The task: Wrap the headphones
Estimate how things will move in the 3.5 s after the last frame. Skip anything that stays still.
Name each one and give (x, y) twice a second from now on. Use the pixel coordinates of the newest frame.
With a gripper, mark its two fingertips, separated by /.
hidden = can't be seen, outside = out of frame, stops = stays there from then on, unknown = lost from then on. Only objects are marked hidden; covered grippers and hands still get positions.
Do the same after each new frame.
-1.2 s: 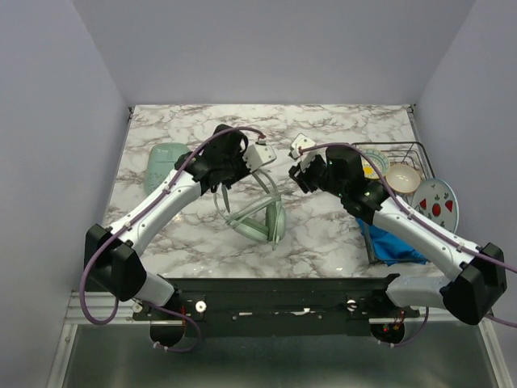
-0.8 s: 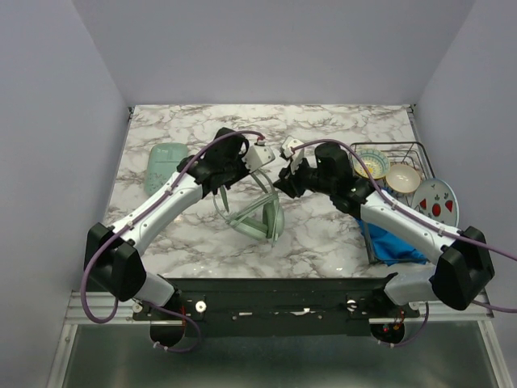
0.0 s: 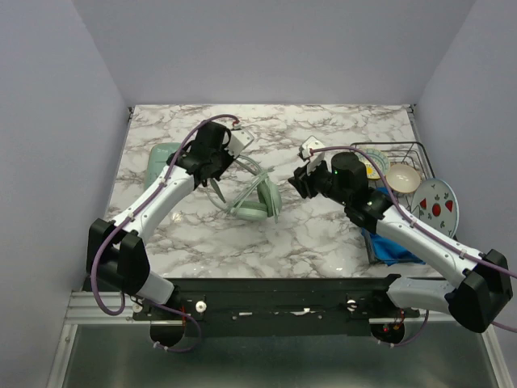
mint green wired headphones: (248, 191) (215, 193) (212, 209) (210, 218) stops
robot's left gripper: (220, 167)/(220, 167) (186, 180)/(186, 180) (184, 202)/(184, 202) (182, 202)/(191, 207) (172, 189)/(190, 198) (116, 174)/(146, 174) (105, 183)/(135, 177) (107, 182)/(136, 177)
robot's right gripper: (288, 179)/(296, 171) (295, 176)/(305, 168) (296, 177)/(305, 169) (296, 178)/(306, 169) (296, 178)/(306, 169) (324, 167)/(344, 163) (349, 165)/(379, 166) (349, 164)/(379, 165)

